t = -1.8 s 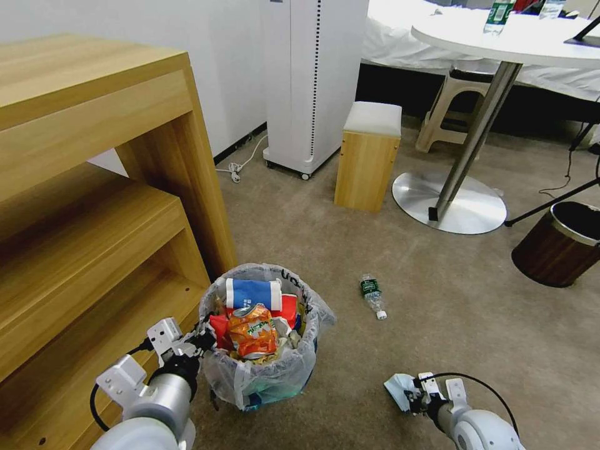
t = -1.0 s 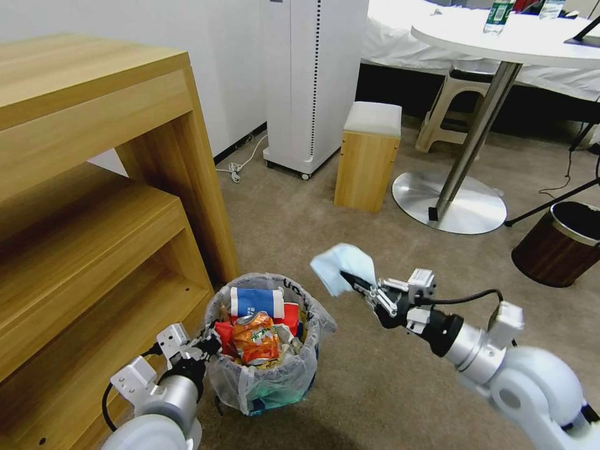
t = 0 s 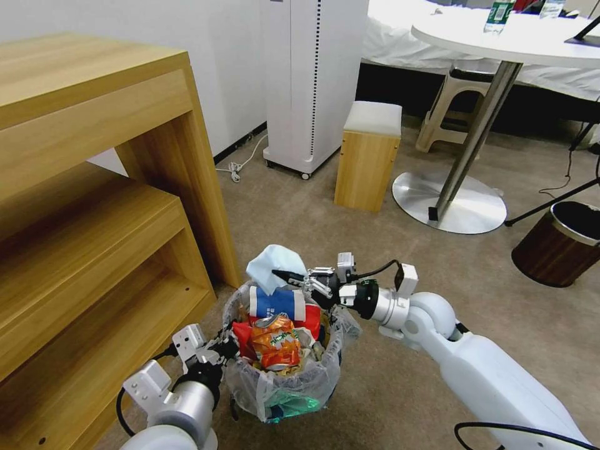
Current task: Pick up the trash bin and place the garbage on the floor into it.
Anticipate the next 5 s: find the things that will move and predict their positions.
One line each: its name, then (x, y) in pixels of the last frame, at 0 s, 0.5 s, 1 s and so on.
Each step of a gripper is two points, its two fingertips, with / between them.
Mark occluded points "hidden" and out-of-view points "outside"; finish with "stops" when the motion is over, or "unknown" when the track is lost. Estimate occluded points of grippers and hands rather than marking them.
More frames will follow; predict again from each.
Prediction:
trash bin with plastic liner: (284, 348) (281, 345) (279, 343) (276, 348) (275, 358) (274, 363) (275, 364) (274, 362) (274, 360) (273, 357) (272, 354)
light blue face mask: (276, 268) (267, 276) (259, 284) (255, 292) (254, 301) (253, 305) (254, 307) (254, 305) (253, 302) (252, 300) (250, 298)
plastic bottle with green label: hidden hidden (372, 295) (372, 295) (373, 299) (380, 324) (383, 337) (383, 337) (383, 337) (384, 342) (385, 348)
robot's left gripper: (234, 324)/(236, 324) (234, 322)/(236, 321) (234, 322)/(235, 321) (226, 321)/(227, 321) (226, 334)/(227, 333) (224, 338)/(226, 337) (226, 342)/(227, 341) (223, 344)/(225, 343) (225, 337)/(227, 336) (223, 333)/(224, 332) (223, 332)/(224, 331)
robot's right gripper: (275, 273)/(275, 274) (277, 297)/(275, 310) (311, 278)/(309, 316) (443, 192)/(402, 205) (461, 236)/(417, 249) (454, 240)/(411, 252) (433, 270)/(396, 277) (430, 321)/(398, 324) (397, 326)/(369, 327) (394, 336)/(366, 337) (401, 342)/(375, 343)

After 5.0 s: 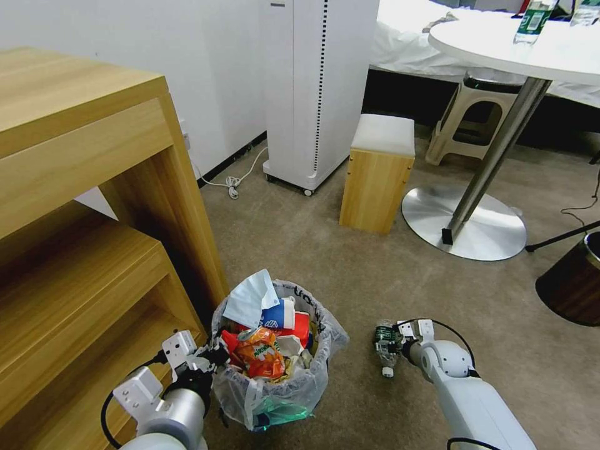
trash bin with plastic liner: (272, 354) (271, 354) (278, 356) (287, 359) (292, 362) (291, 361) (282, 353) (287, 332) (287, 340) (286, 344) (284, 346)
light blue face mask: (250, 298) (250, 298) (257, 301) (265, 305) (269, 310) (268, 312) (259, 306) (264, 291) (268, 302) (268, 308) (267, 311)
plastic bottle with green label: (385, 348) (392, 341) (357, 290) (315, 274) (293, 313) (293, 336) (286, 333) (289, 315) (290, 325) (288, 331) (285, 335)
robot's left gripper: (223, 332)/(224, 331) (223, 332)/(224, 331) (225, 332)/(227, 332) (244, 336)/(246, 336) (244, 336)/(245, 335) (242, 337)/(243, 337) (233, 331)/(234, 330) (242, 317)/(243, 316) (246, 325)/(247, 324) (249, 331)/(251, 329) (229, 332)/(250, 319)
robot's right gripper: (401, 342)/(375, 343) (397, 341)/(385, 342) (357, 270)/(355, 271) (302, 269)/(300, 272) (282, 309)/(280, 317) (298, 301)/(291, 333) (372, 199)/(341, 226) (456, 181)/(410, 205) (449, 190)/(403, 214) (443, 198)/(398, 223) (453, 197)/(405, 218)

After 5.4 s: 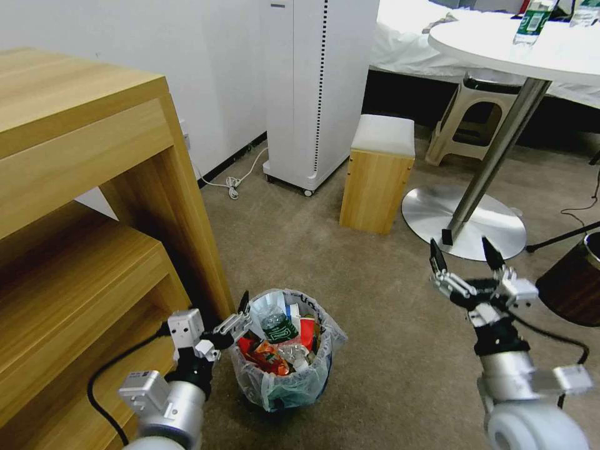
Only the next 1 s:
robot's left gripper: (200, 318)/(242, 302) (203, 267)/(255, 281) (202, 267)/(254, 281)
robot's right gripper: (486, 214)/(435, 222) (508, 265)/(450, 264) (506, 264)/(448, 264)

